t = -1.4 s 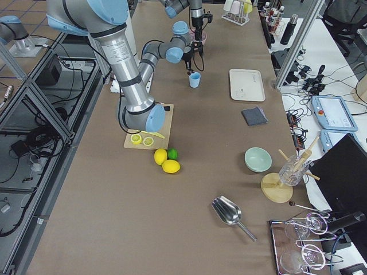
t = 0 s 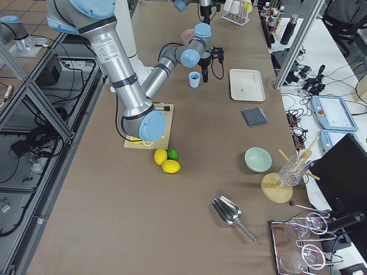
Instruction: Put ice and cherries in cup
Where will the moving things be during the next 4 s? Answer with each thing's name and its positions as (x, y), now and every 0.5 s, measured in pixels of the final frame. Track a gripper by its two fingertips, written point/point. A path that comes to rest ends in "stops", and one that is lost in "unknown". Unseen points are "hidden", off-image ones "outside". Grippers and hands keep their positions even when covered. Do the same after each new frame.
robot's left gripper: (208, 33)/(206, 37) (215, 13)/(214, 18) outside/(209, 2) outside outside outside outside stops
robot's right gripper: (204, 71)/(205, 83) (216, 109)/(220, 123) (215, 162)/(221, 181) (210, 190)/(216, 211) (212, 187)/(218, 208) (210, 185)/(216, 205) (209, 183)/(215, 204) (208, 181)/(214, 201) (207, 180)/(213, 200)

